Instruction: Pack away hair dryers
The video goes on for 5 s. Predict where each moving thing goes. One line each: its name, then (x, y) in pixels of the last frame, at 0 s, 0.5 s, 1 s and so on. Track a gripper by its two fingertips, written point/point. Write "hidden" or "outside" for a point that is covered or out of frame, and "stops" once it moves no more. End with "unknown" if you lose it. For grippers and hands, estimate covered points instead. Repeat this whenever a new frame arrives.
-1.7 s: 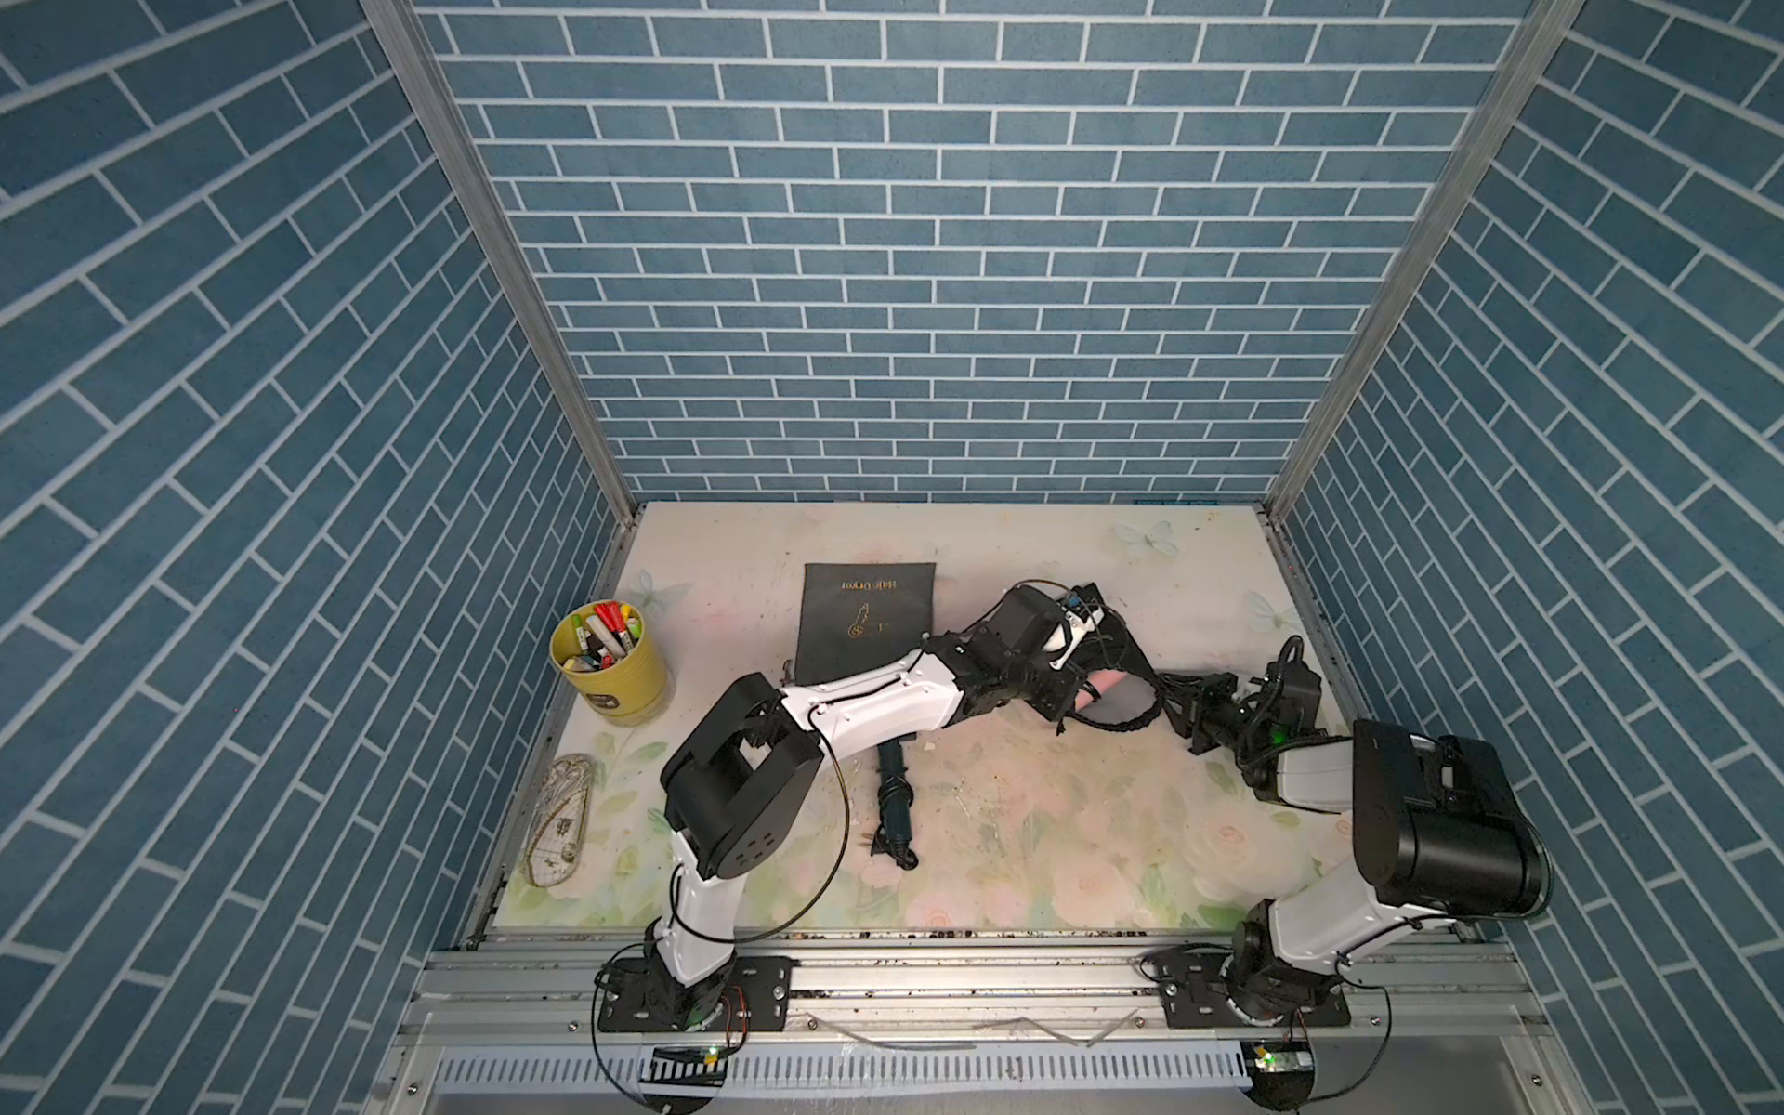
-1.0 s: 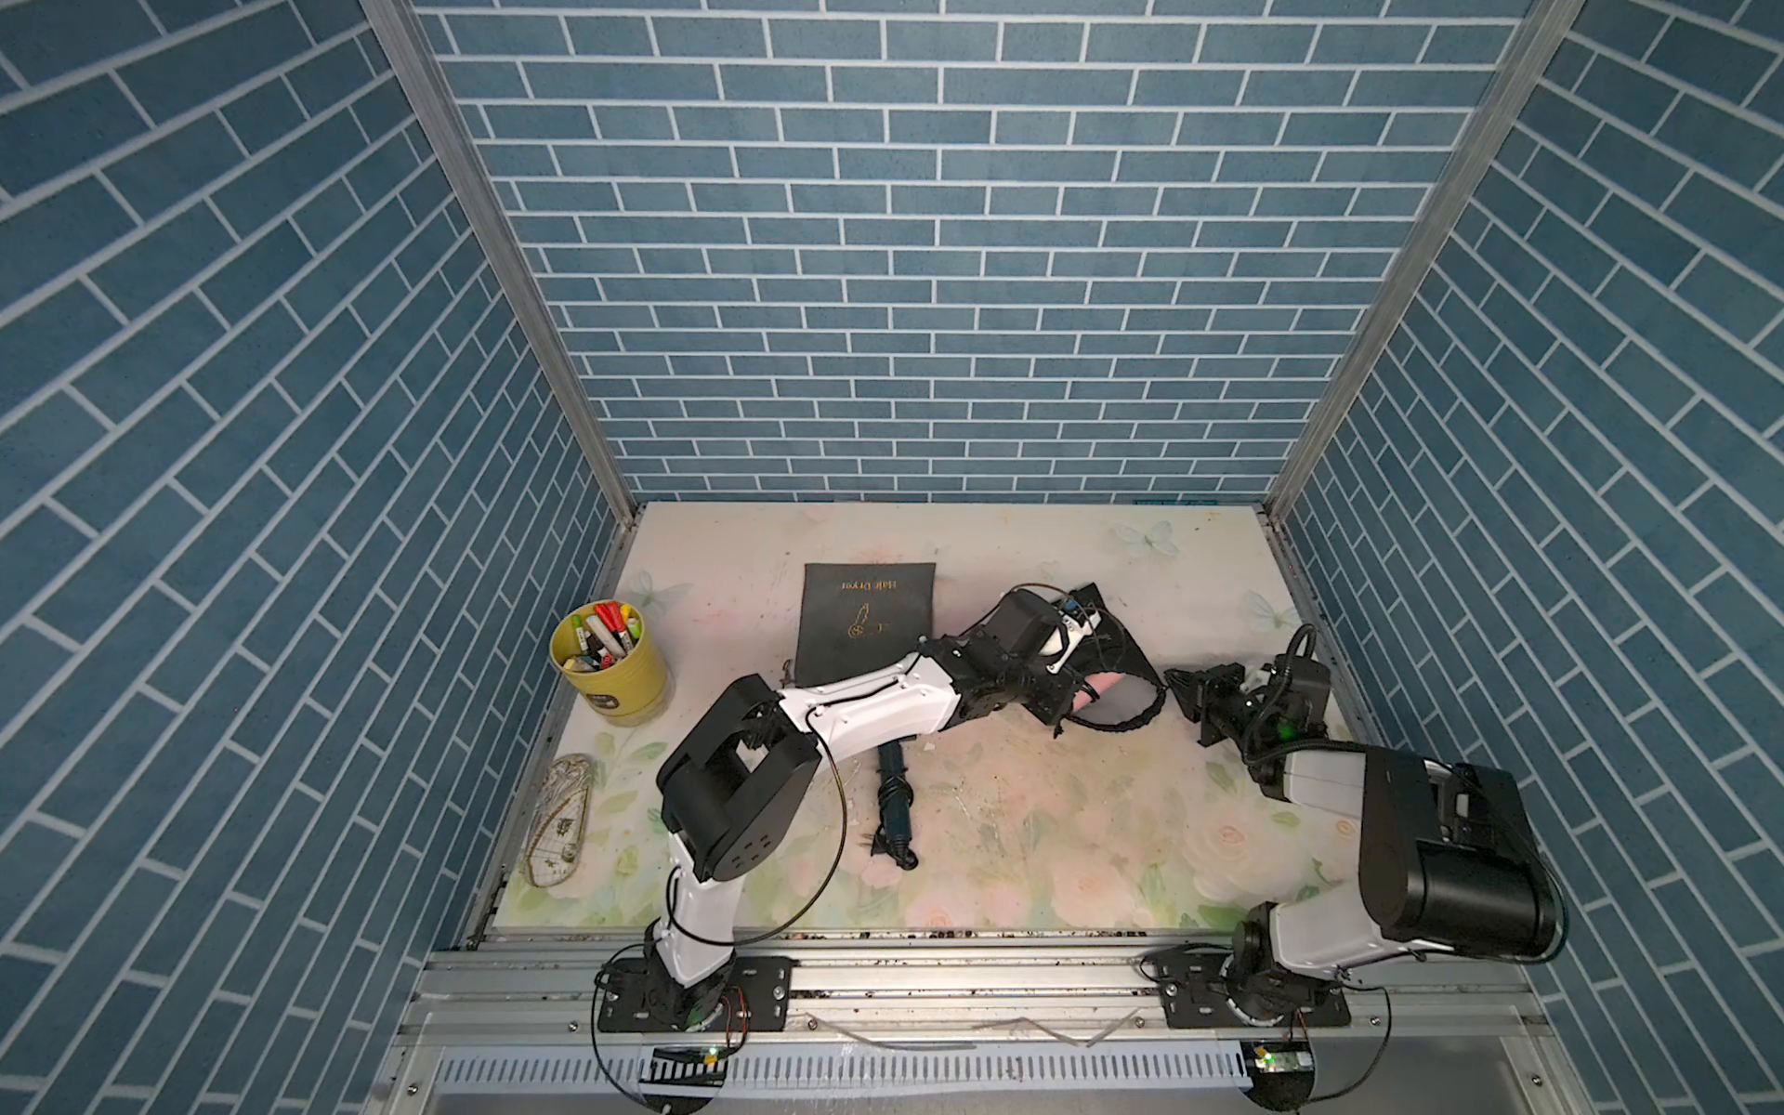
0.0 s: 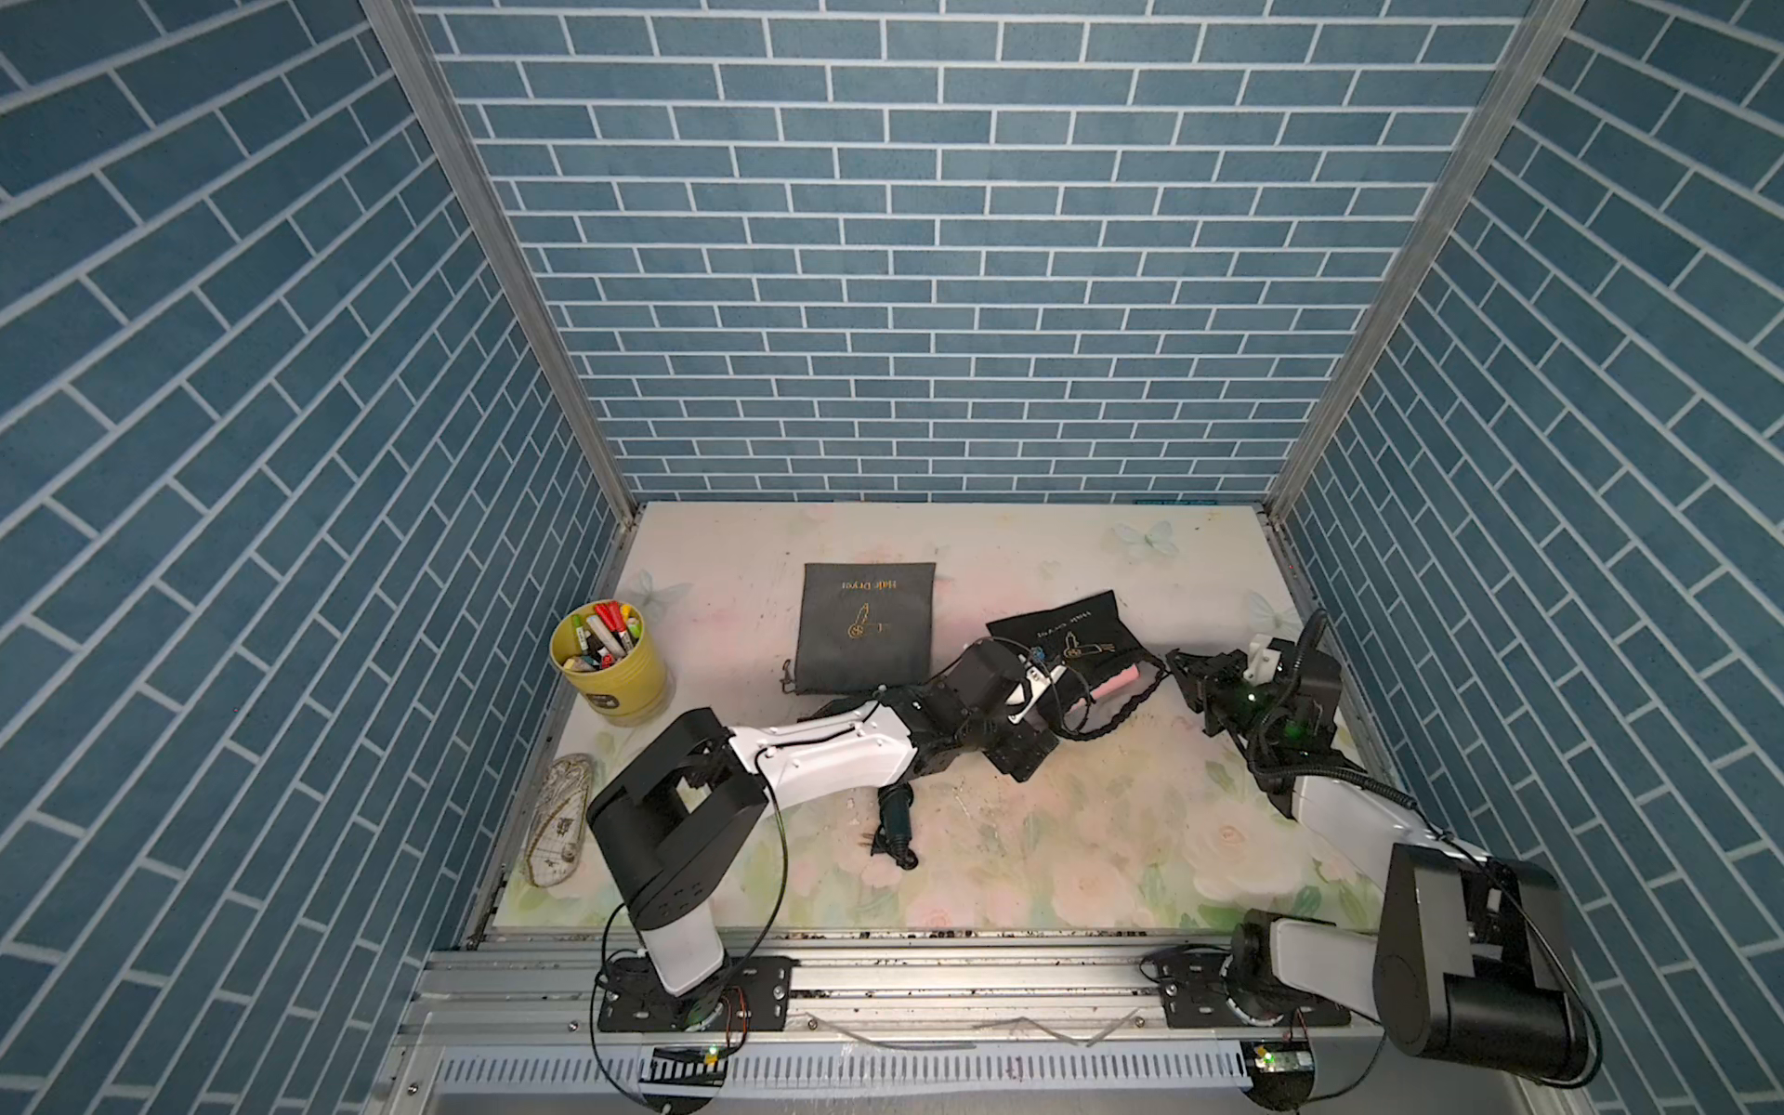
robot's left gripper: (1012, 700)/(1056, 744) (1017, 733)/(1044, 762) (1036, 733)/(1054, 752) (1040, 741)/(1042, 743) (998, 703)/(1000, 705) (956, 677)/(958, 678) (913, 673)/(915, 673) (870, 680)/(873, 680) (849, 673)/(851, 672) (856, 677)/(859, 677) (952, 653)/(954, 654)
robot's right gripper: (1168, 656)/(1168, 656) (1169, 651)/(1169, 652) (1169, 651)/(1169, 652) (1169, 651)/(1169, 651) (1188, 643)/(1188, 643) (1199, 644)/(1199, 645) (1205, 654)/(1205, 655) (1207, 672)/(1207, 673) (1211, 683)/(1211, 683) (1212, 681)/(1212, 682) (1170, 632)/(1170, 632)

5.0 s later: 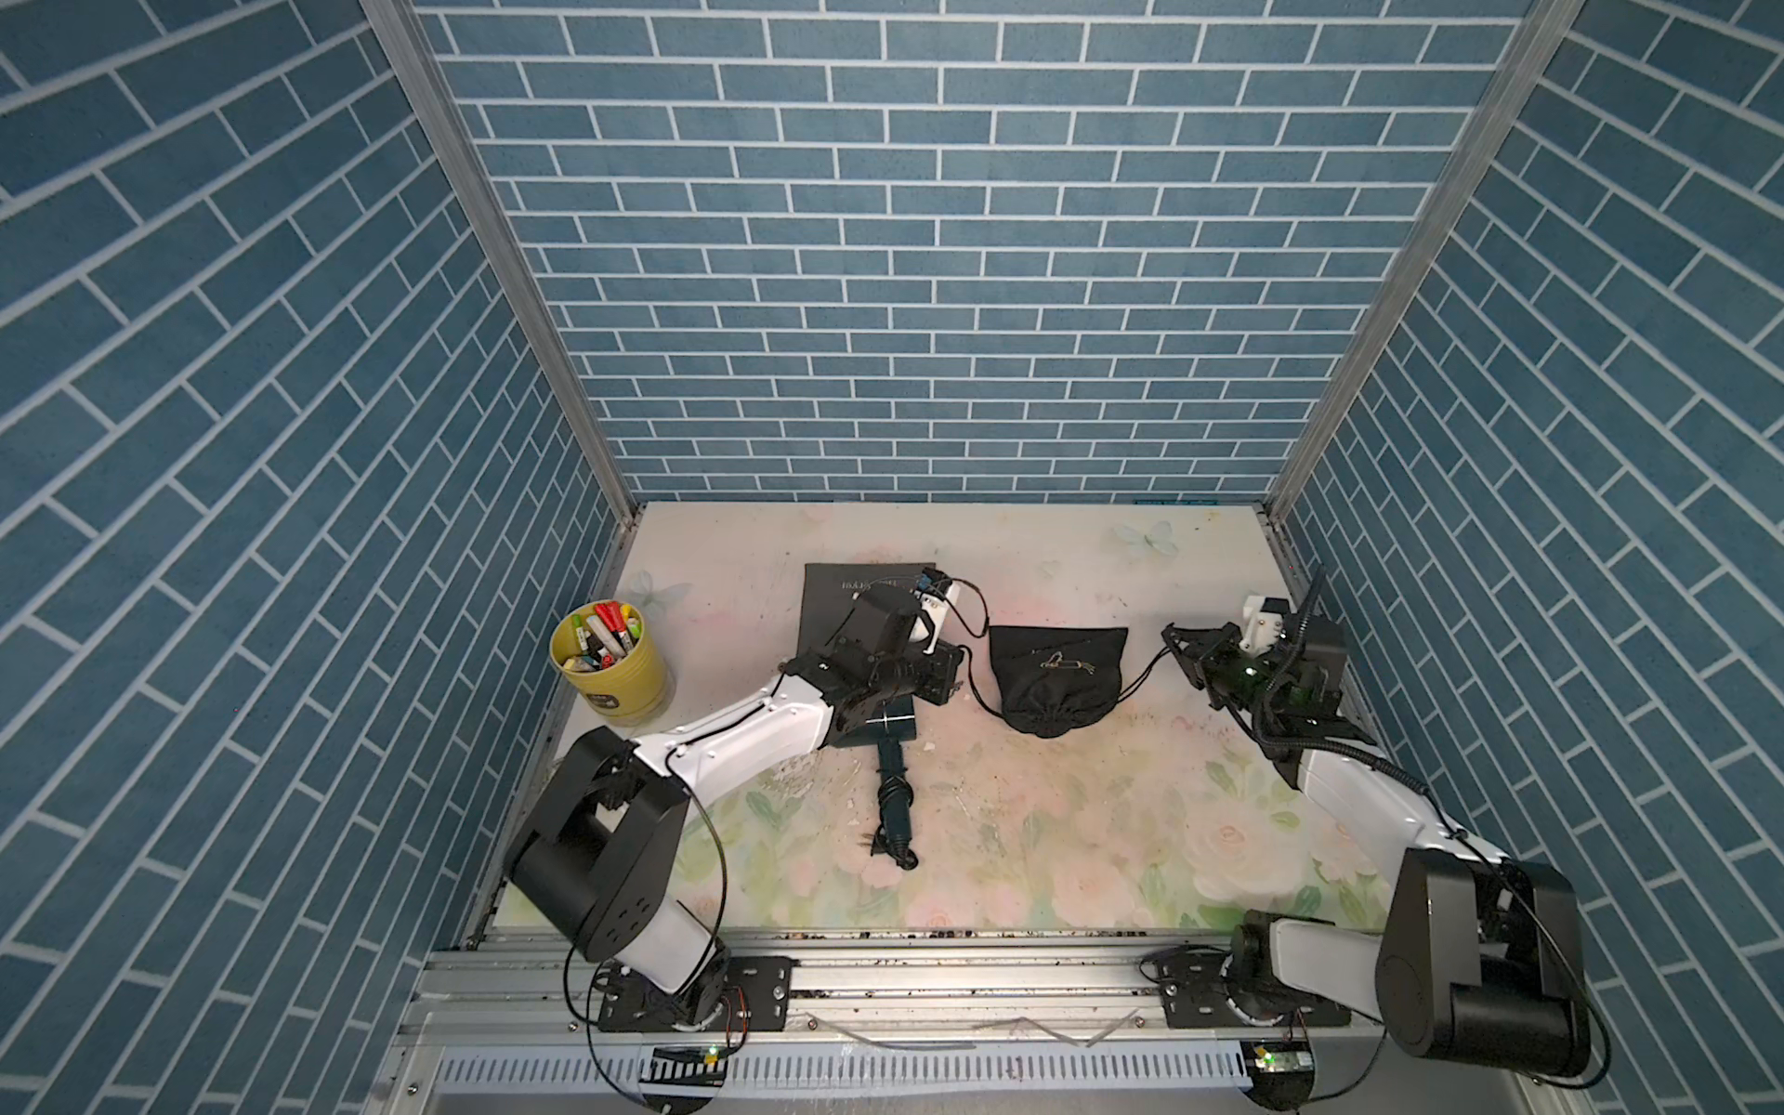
black drawstring pouch: (1056, 677) (1056, 677) (1059, 677) (1072, 672) (1087, 661) stops
robot's left gripper: (957, 654)/(960, 656) (986, 680)/(988, 681) (1011, 682)/(1014, 683) (1039, 673)/(1043, 675) (1069, 662)/(1072, 663) (1054, 652)/(1090, 665) (1028, 639)/(1084, 676) (1001, 660)/(1056, 698) (1010, 663)/(1049, 690) (956, 662)/(1018, 698) (841, 674)/(911, 690)
robot's right gripper: (1164, 633)/(1165, 633) (1132, 665)/(1132, 666) (1128, 685)/(1129, 686) (1135, 679)/(1136, 680) (1152, 647)/(1152, 647) (1152, 621)/(1161, 638) (1165, 624)/(1188, 651) (1177, 602)/(1202, 629) (1187, 585)/(1210, 614) (1149, 605)/(1173, 630) (1019, 669)/(1045, 677)

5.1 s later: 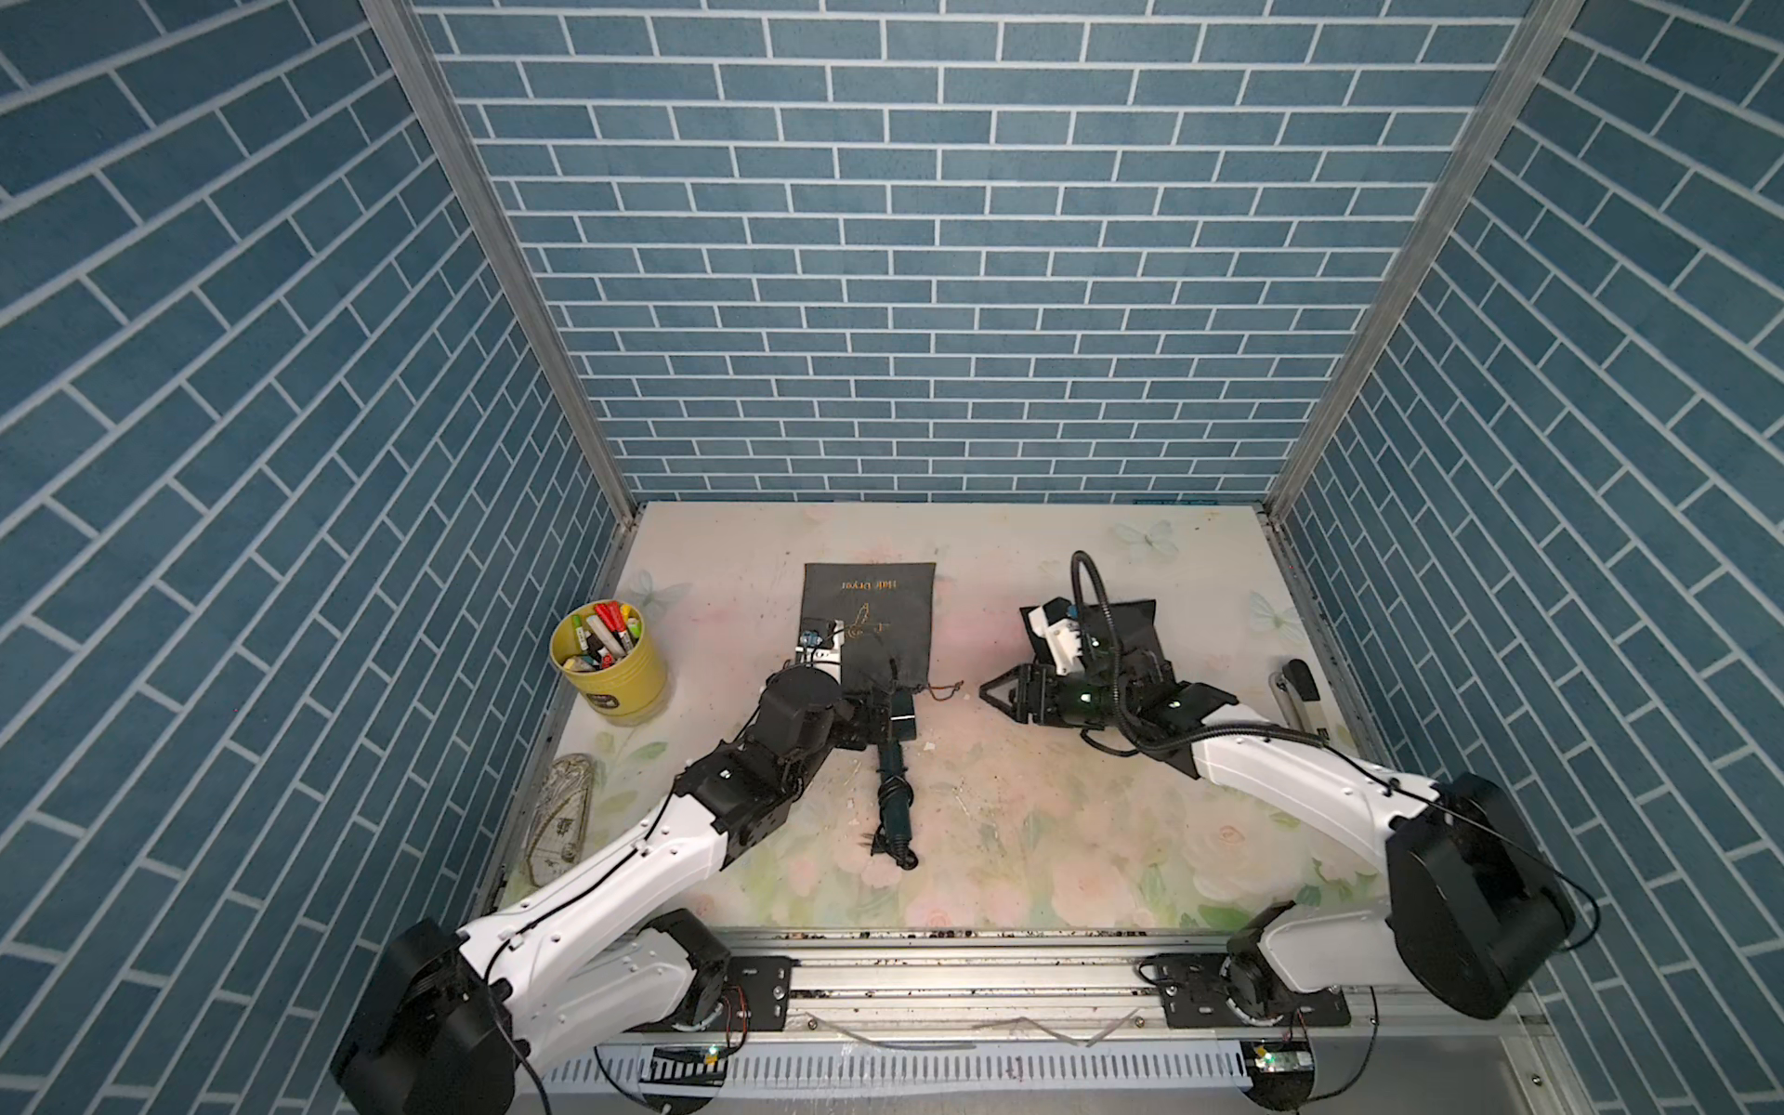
dark teal hair dryer: (878, 758) (878, 758) (878, 758) (875, 758) (895, 754) (945, 732) (980, 718) stops
robot's left gripper: (819, 674)/(890, 683) (761, 708)/(833, 700) (750, 724)/(818, 705) (752, 728)/(820, 709) (756, 729)/(824, 714) (817, 676)/(879, 680) (905, 669)/(945, 687) (948, 682)/(976, 708) (956, 688)/(983, 714) stops
robot's right gripper: (982, 692)/(1008, 696) (901, 766)/(930, 759) (878, 794)/(908, 784) (874, 796)/(899, 789) (899, 789)/(921, 783) (967, 754)/(987, 743) (1000, 757)/(1017, 739) (1010, 762)/(1025, 742) (1010, 757)/(1025, 736) stops

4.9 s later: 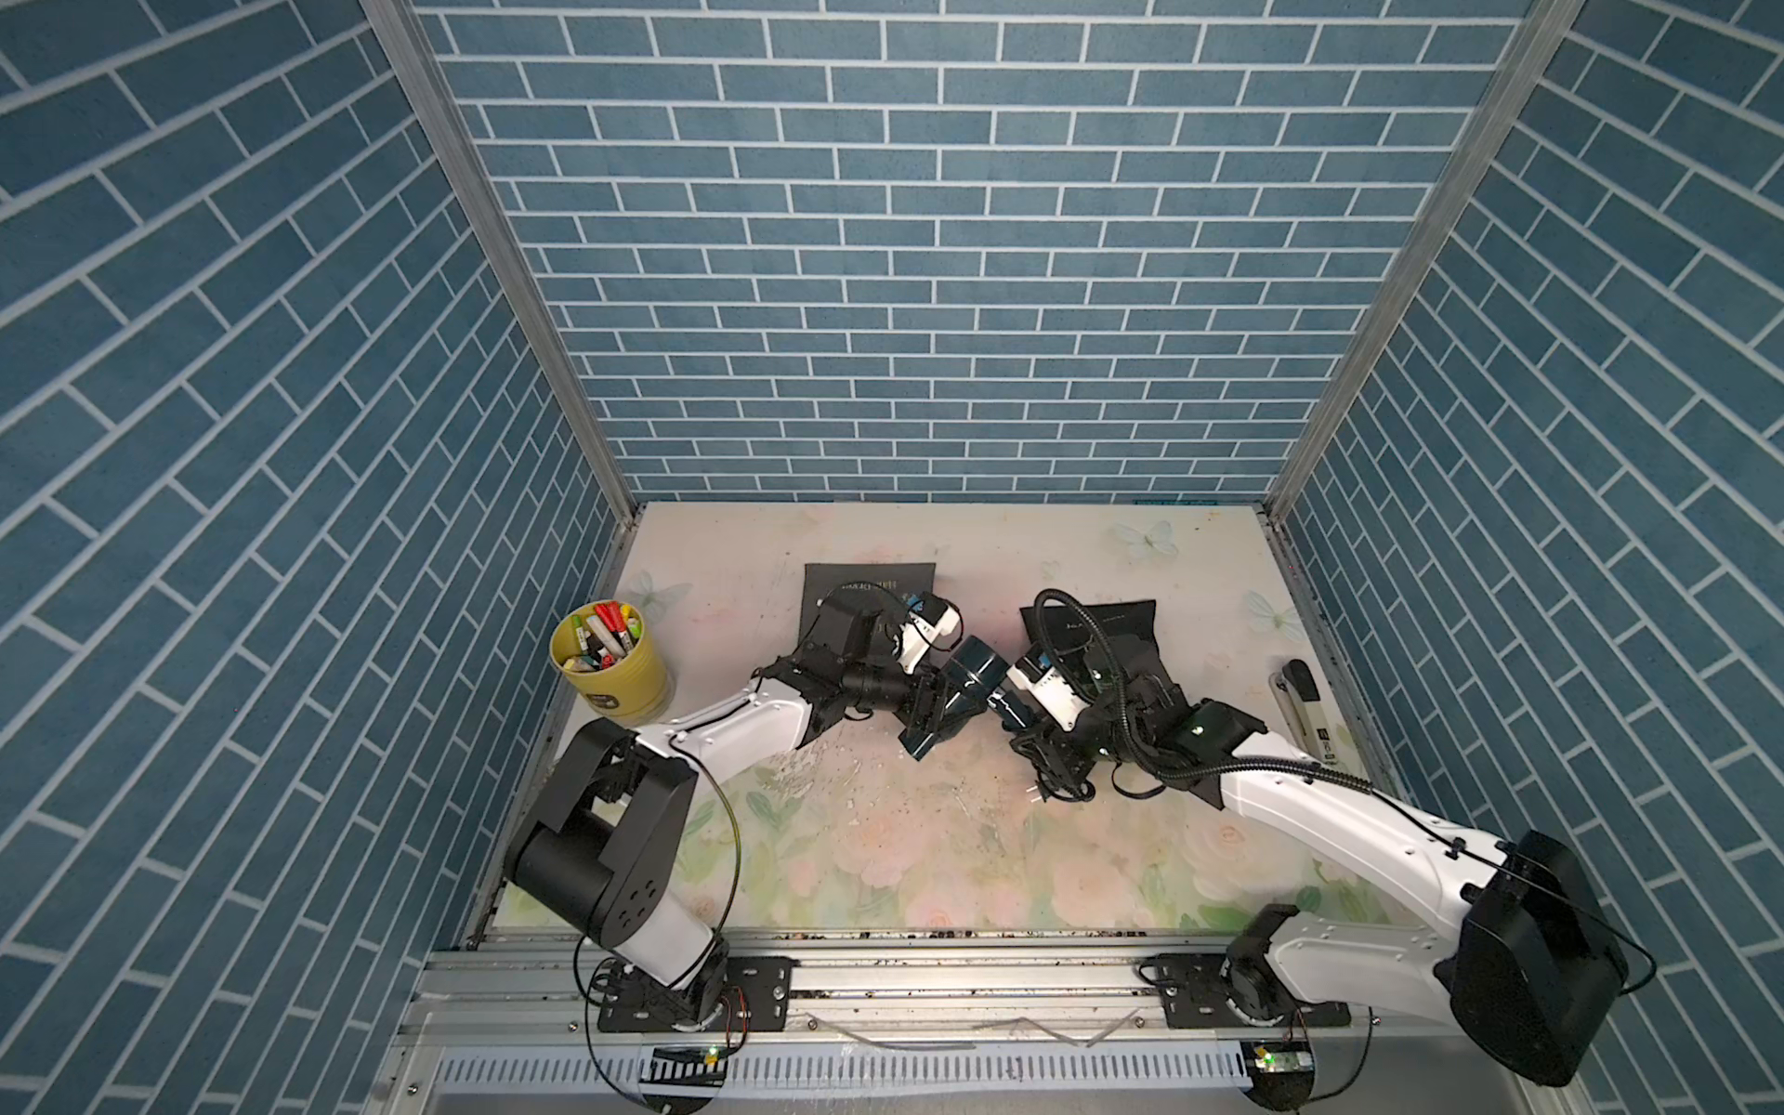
robot's left gripper: (964, 688)/(987, 705) (955, 676)/(981, 685) (960, 665)/(989, 669) (936, 660)/(973, 669) (935, 657)/(973, 669) (944, 662)/(983, 679) (953, 655)/(994, 675) (959, 655)/(1002, 673) (967, 645)/(1011, 660) stops
robot's right gripper: (1011, 745)/(1027, 726) (1004, 719)/(1022, 702) (1006, 701)/(1026, 687) (1015, 708)/(1048, 688) (1005, 737)/(1034, 718) (1001, 745)/(1018, 734) (993, 742)/(1009, 734) (994, 732)/(1012, 725) (990, 715)/(1008, 712) stops

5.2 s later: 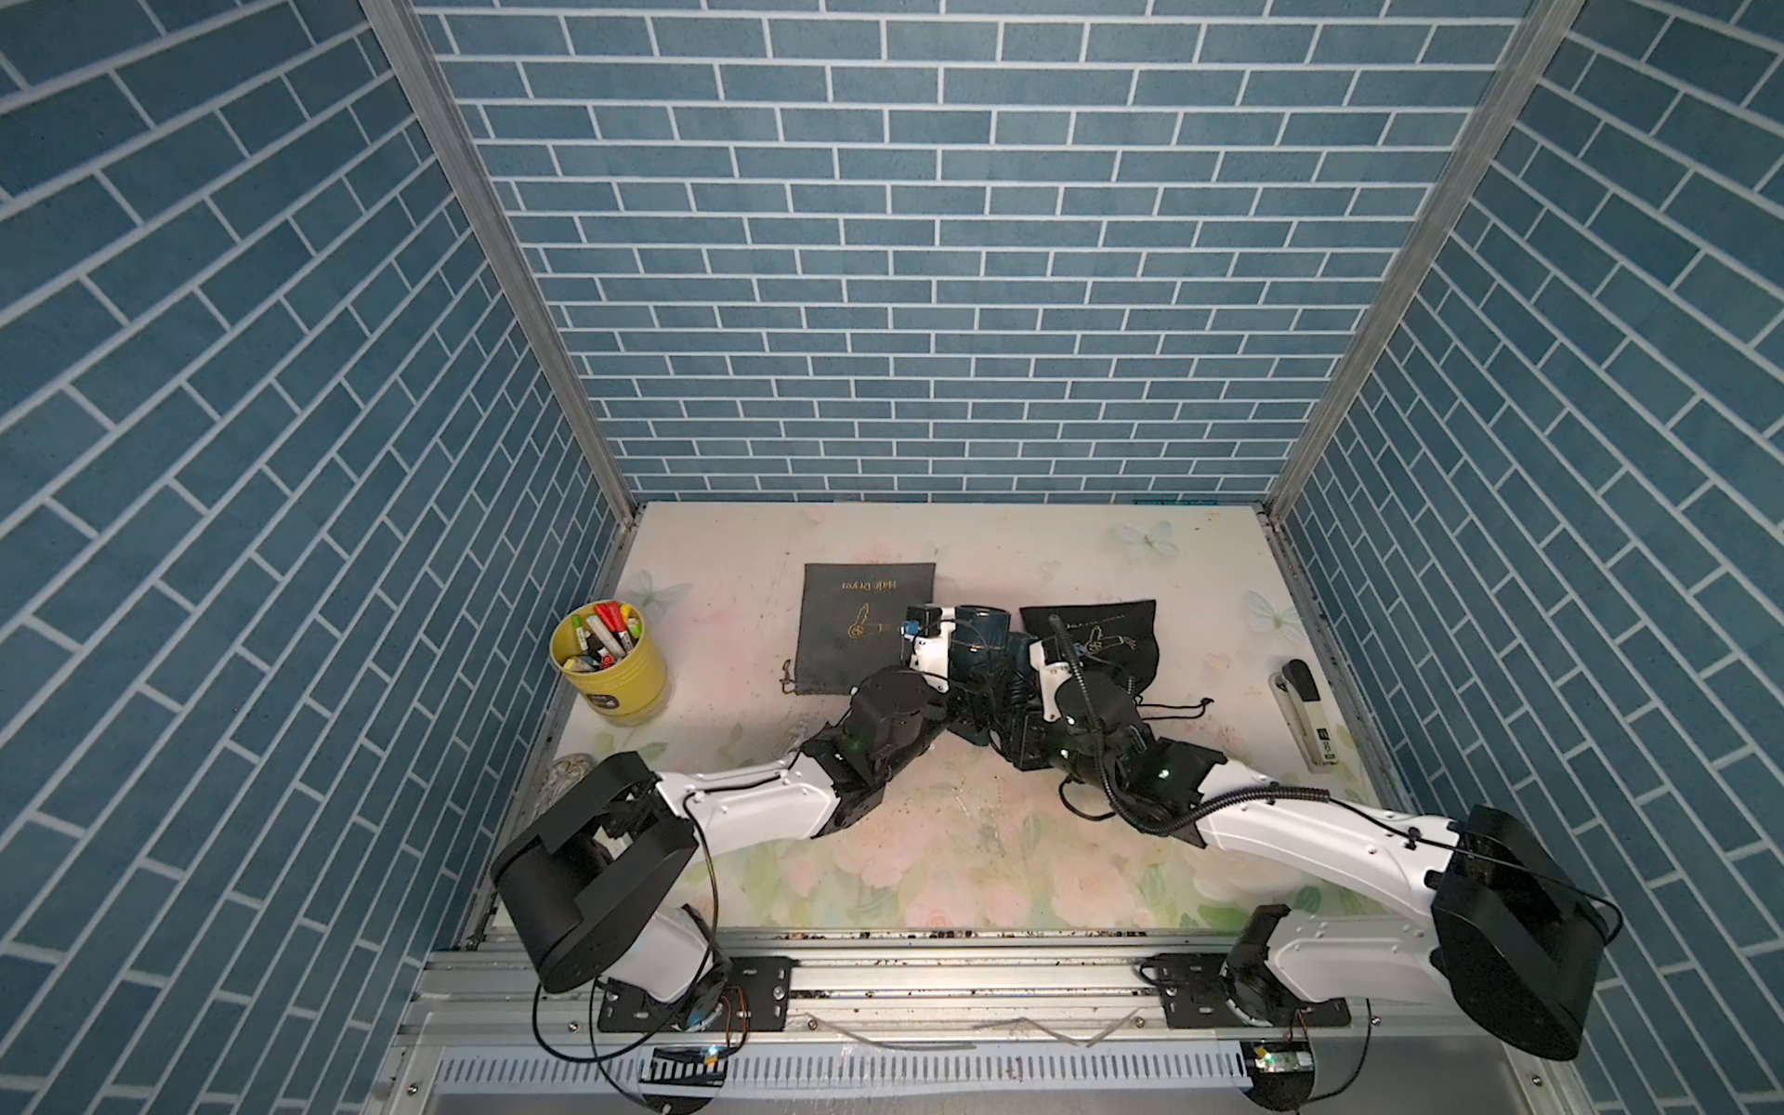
robot's left gripper: (970, 653)/(1012, 664) (966, 667)/(1007, 678) (957, 685)/(997, 697) (956, 688)/(994, 700) (961, 677)/(994, 685) (968, 674)/(997, 681) (970, 671)/(998, 678) (971, 670)/(998, 677) (973, 669)/(1000, 679) (965, 669)/(1006, 684) (911, 647)/(968, 663)
robot's right gripper: (988, 717)/(1007, 715) (980, 740)/(1013, 726) (1015, 728)/(1045, 715) (1006, 738)/(1028, 722) (996, 731)/(1012, 717) (992, 726)/(1006, 713) (993, 721)/(1006, 710) (993, 719)/(1004, 709) (995, 721)/(1006, 711) stops

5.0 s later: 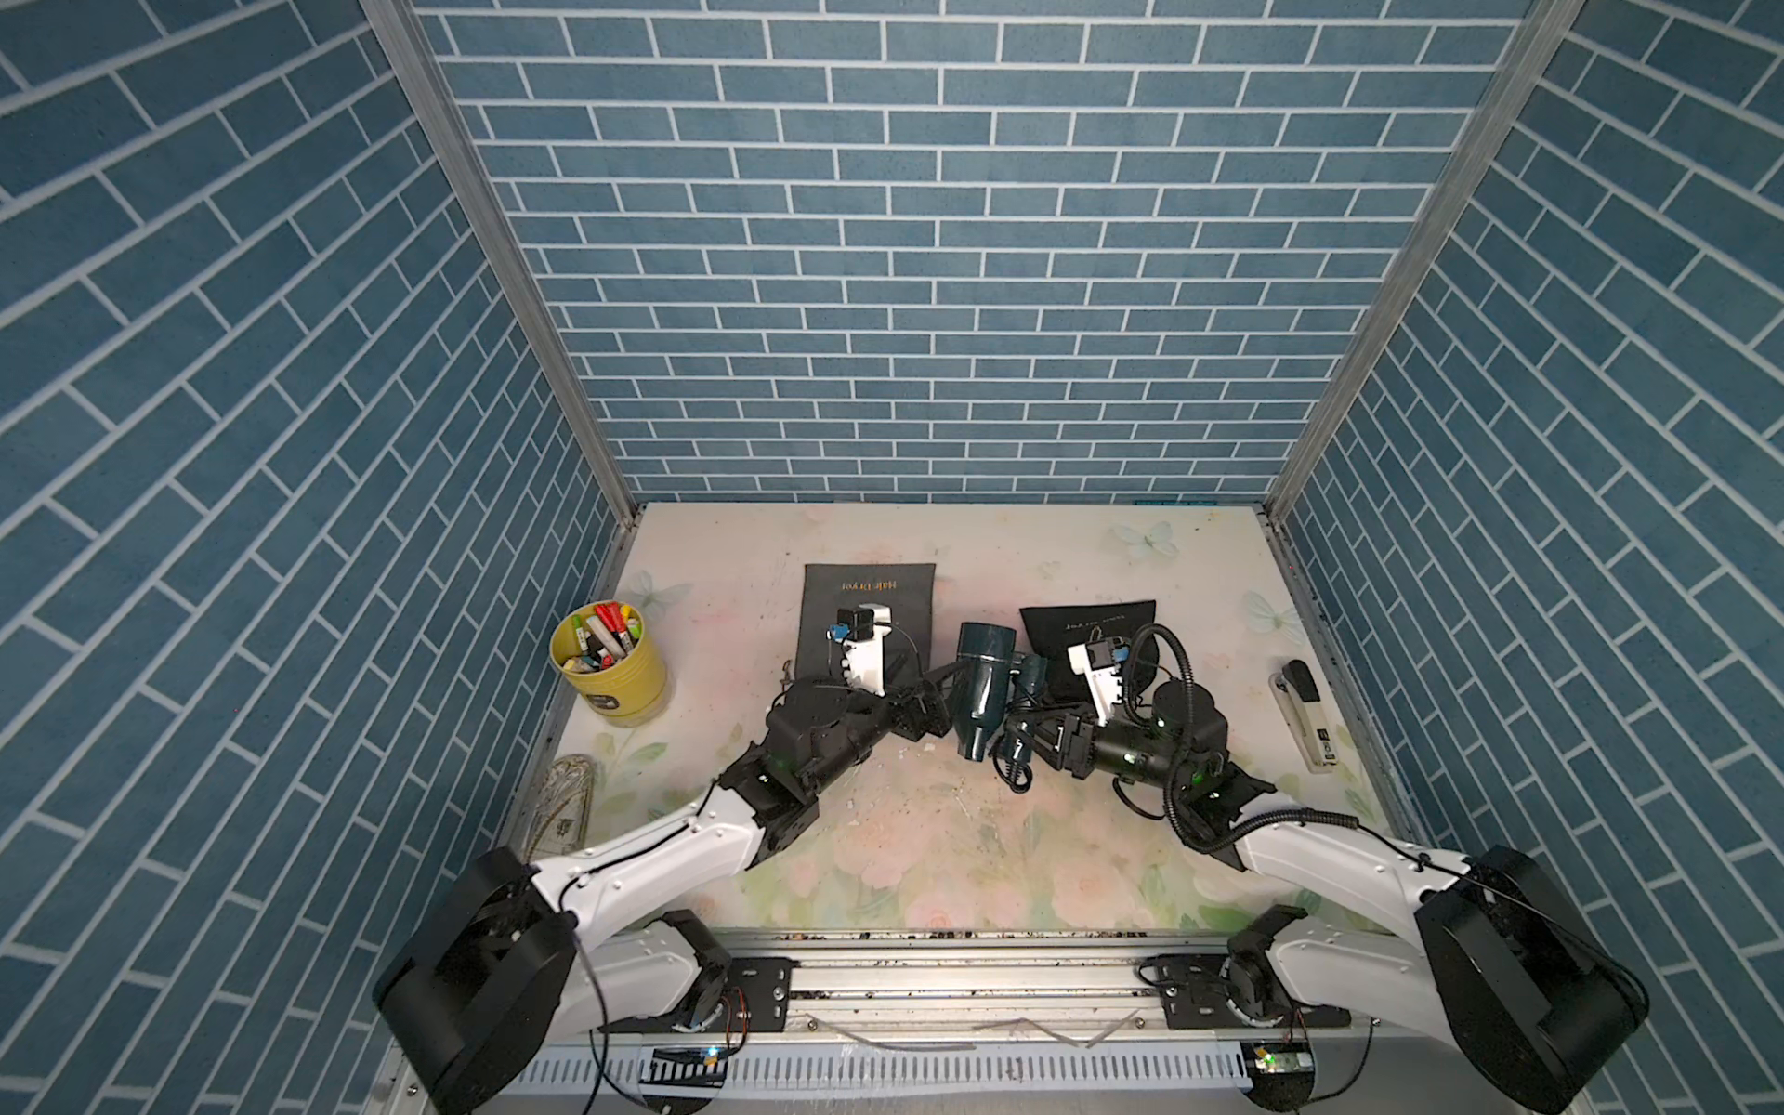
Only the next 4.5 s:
robot's left gripper: (911, 647)/(968, 663) (824, 660)/(873, 664) (801, 673)/(838, 675) (814, 679)/(844, 681) (844, 695)/(856, 694) (889, 705)/(904, 705) (872, 690)/(899, 699) (887, 718)/(909, 725) stops
robot's right gripper: (1009, 719)/(1019, 715) (1017, 735)/(1030, 733) (1020, 739)/(1033, 738) (1020, 738)/(1033, 738) (1025, 733)/(1039, 732) (1033, 742)/(1050, 744) (1025, 715)/(1043, 719) stops

